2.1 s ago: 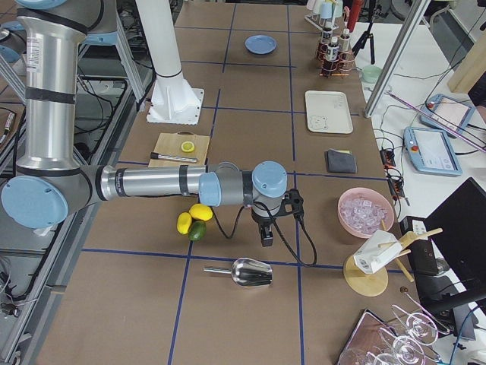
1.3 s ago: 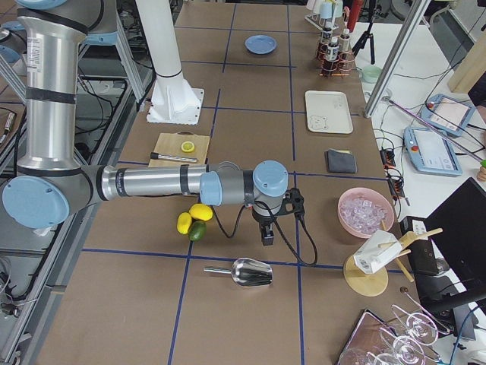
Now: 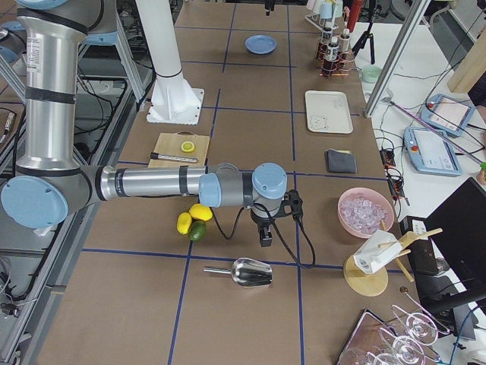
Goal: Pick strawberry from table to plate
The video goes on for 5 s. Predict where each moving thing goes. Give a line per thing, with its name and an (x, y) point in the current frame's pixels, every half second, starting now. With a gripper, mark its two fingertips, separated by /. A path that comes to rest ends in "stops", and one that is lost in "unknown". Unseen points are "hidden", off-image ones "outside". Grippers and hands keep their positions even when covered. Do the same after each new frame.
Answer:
blue plate: (260, 44) (260, 44) (260, 44) (262, 47) (264, 50) (264, 62) (260, 88) (258, 95) (255, 102) (253, 107) (253, 108)
left gripper (near arm): (266, 246)/(266, 243) (266, 246)/(266, 242) (266, 245)/(266, 241) (267, 245)/(267, 241) (267, 244)/(267, 241) (267, 244)/(267, 240) (267, 244)/(267, 240) (267, 242)/(267, 239) (267, 241)/(267, 237) (267, 236)/(267, 233) (263, 219)/(263, 214)
right gripper (far arm): (268, 15)/(268, 13) (265, 26)/(265, 24) (262, 37)/(262, 34) (262, 42)/(262, 39) (265, 44)/(265, 42) (265, 54)/(265, 52) (259, 79)/(259, 77) (256, 85)/(256, 83) (254, 91)/(254, 89) (253, 96)/(253, 92) (258, 90)/(258, 86)

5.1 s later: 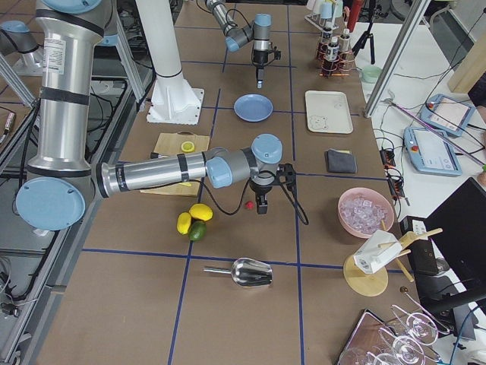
left gripper (near arm): (262, 214)/(262, 209) (257, 216)/(257, 209) (252, 217)/(252, 210) (250, 214)/(250, 208) (251, 196)/(251, 192) (253, 163)/(253, 160) (256, 130)/(256, 127) (256, 108)/(256, 105) (254, 109)/(254, 106) (252, 111)/(252, 108) (253, 114)/(253, 110)
right gripper (far arm): (260, 88)/(260, 84) (263, 80)/(263, 77) (266, 72)/(266, 69) (267, 71)/(267, 68) (267, 68)/(267, 65) (267, 62)/(267, 59) (267, 55)/(267, 52) (267, 53)/(267, 50) stops

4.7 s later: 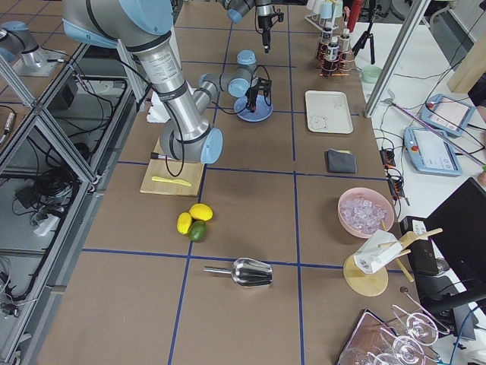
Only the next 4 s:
left gripper (near arm): (252, 112)/(252, 107) (254, 116)/(254, 112) (255, 121)/(255, 117) (261, 159)/(261, 155) (267, 197)/(267, 192) (270, 225)/(270, 220) (268, 234)/(268, 230) (266, 243)/(266, 239) (265, 249)/(265, 245)
right gripper (far arm): (267, 52)/(267, 49) (267, 49)/(267, 46) (267, 45)/(267, 42) (269, 26)/(269, 23) (270, 15)/(270, 12) outside outside outside outside

